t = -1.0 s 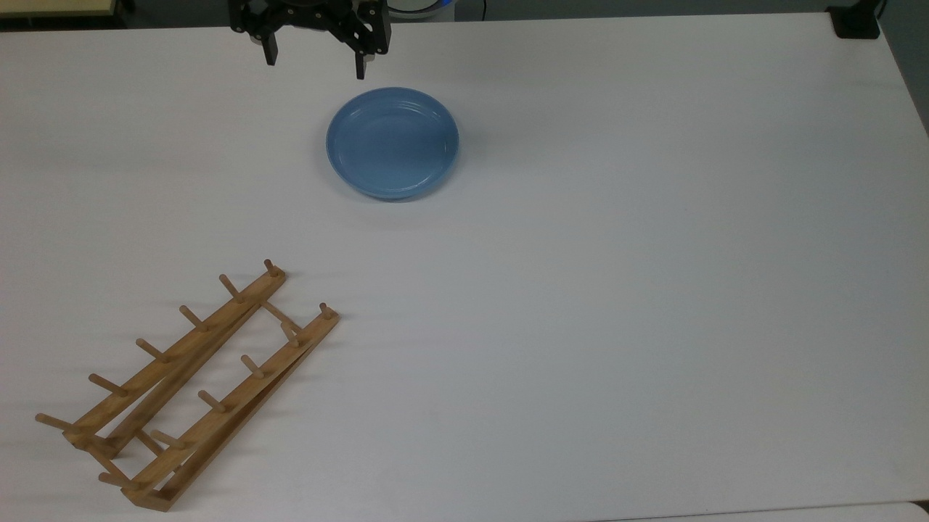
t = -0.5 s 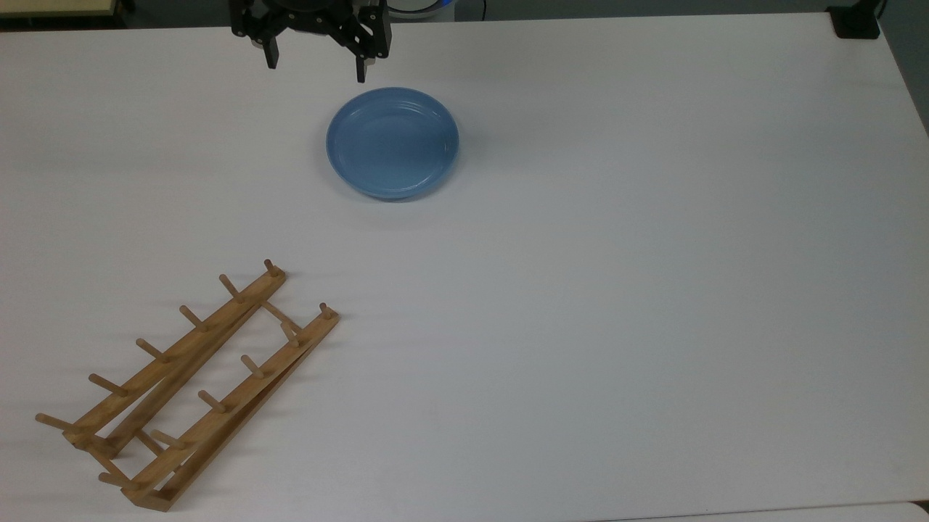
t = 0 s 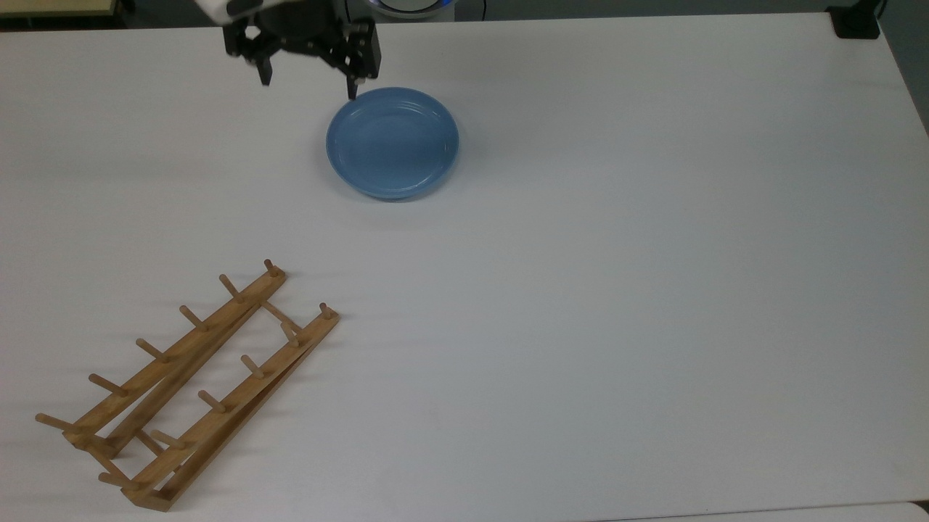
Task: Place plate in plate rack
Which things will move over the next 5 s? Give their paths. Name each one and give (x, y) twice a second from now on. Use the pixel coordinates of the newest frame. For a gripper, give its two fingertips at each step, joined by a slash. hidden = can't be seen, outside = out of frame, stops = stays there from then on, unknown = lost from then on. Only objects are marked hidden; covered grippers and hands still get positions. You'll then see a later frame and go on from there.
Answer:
blue plate: (392, 144) (392, 144) (392, 144) (392, 144) (393, 142) (357, 155) (265, 190) (159, 257) (134, 308) (136, 324) (147, 332)
gripper: (270, 79)/(349, 93) (270, 141)/(335, 122) (299, 150)/(332, 136) (316, 164)/(342, 151) (332, 161)/(336, 159) (296, 169)/(299, 168) (156, 177)/(159, 177) (42, 209)/(46, 210) (40, 251)/(44, 253) (47, 265)/(51, 266) (61, 278)/(64, 279)

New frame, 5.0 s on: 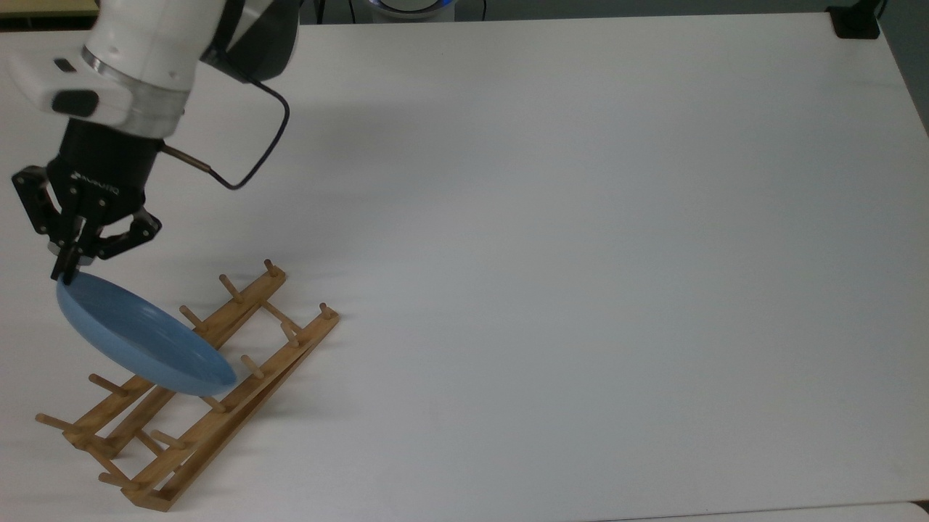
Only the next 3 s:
blue plate: (147, 332) (155, 341) (180, 349) stops
gripper: (60, 277)/(63, 278) (67, 285)/(75, 288) (43, 256)/(115, 292) (126, 227)/(204, 271) (252, 153)/(331, 181) (265, 57)/(346, 78) (266, 34)/(348, 51)

